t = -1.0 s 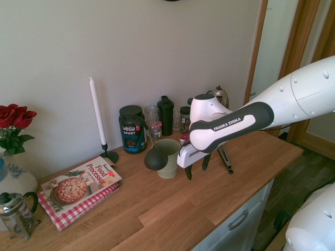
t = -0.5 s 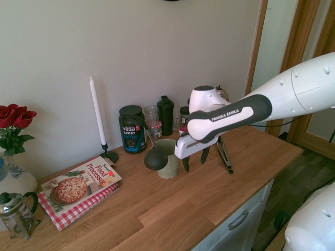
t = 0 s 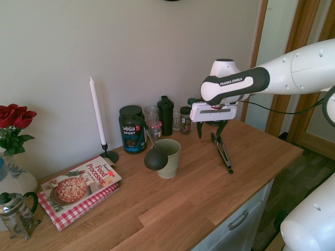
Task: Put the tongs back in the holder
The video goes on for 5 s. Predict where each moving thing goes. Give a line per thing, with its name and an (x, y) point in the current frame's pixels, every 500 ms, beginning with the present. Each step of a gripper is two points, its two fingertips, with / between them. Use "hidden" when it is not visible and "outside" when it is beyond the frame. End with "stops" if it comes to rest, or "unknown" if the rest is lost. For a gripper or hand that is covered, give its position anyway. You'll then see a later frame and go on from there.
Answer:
black and steel tongs: (222, 151) (222, 151) (222, 151) (222, 151) (222, 151) (222, 151) (222, 147) (219, 133) (205, 115) (171, 115) (164, 128)
robot gripper: (200, 139)/(217, 138) (205, 140)/(222, 140) (205, 146)/(220, 146) (205, 148)/(220, 147) (209, 148)/(218, 147) (213, 147)/(218, 147) (216, 142)/(219, 142) (213, 121)/(217, 121) (198, 101)/(202, 100) (163, 100)/(167, 98) (157, 111)/(162, 109)

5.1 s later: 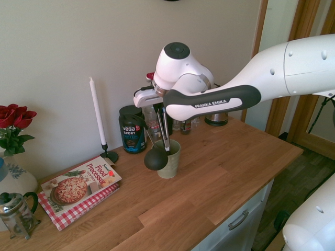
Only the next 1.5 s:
black and steel tongs: (163, 130) (164, 139) stops
robot gripper: (157, 113)/(161, 111) (156, 122)/(161, 119) (152, 128)/(168, 121) (174, 132)/(189, 124)

